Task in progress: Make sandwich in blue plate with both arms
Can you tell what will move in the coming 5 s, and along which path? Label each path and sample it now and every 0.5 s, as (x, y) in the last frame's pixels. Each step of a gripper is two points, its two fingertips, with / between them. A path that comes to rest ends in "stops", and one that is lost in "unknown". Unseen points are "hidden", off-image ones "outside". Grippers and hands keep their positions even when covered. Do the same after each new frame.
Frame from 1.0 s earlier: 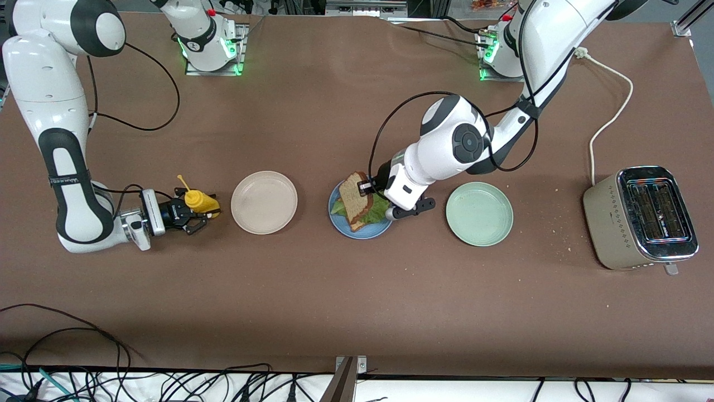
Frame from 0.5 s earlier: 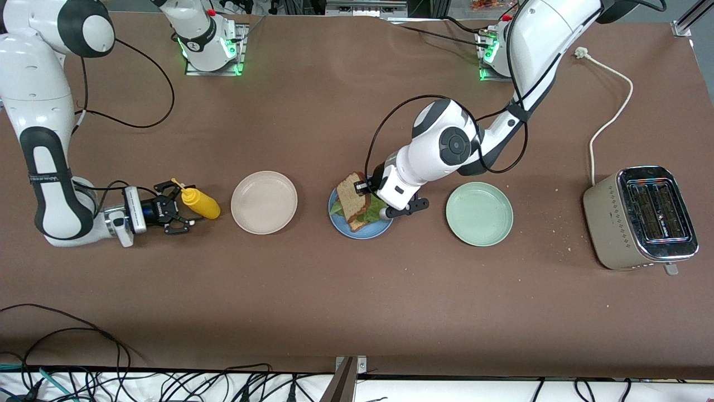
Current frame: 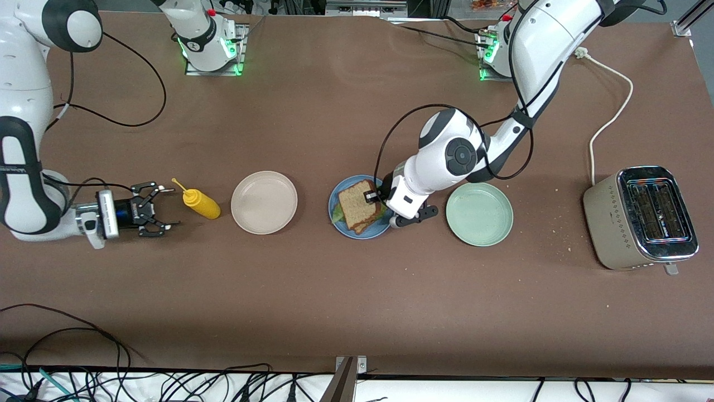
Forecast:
bread slice: (357, 203) (363, 206) (369, 207) stops
robot's left gripper: (368, 199)/(371, 199) (370, 206)/(386, 203) (368, 204)/(396, 200) (386, 209)/(416, 203) (461, 206)/(497, 199) (547, 194)/(590, 188) (573, 194)/(618, 191) (598, 189)/(642, 185) (602, 172)/(644, 170) (599, 163)/(644, 159) (607, 165)/(651, 160)
robot's right gripper: (180, 220)/(175, 190) (145, 224)/(143, 192) (116, 211)/(121, 182) (97, 190)/(118, 165) (88, 160)/(126, 152) (63, 139)/(106, 136) (41, 117)/(87, 116) (49, 125)/(94, 128) (56, 131)/(99, 134) stops

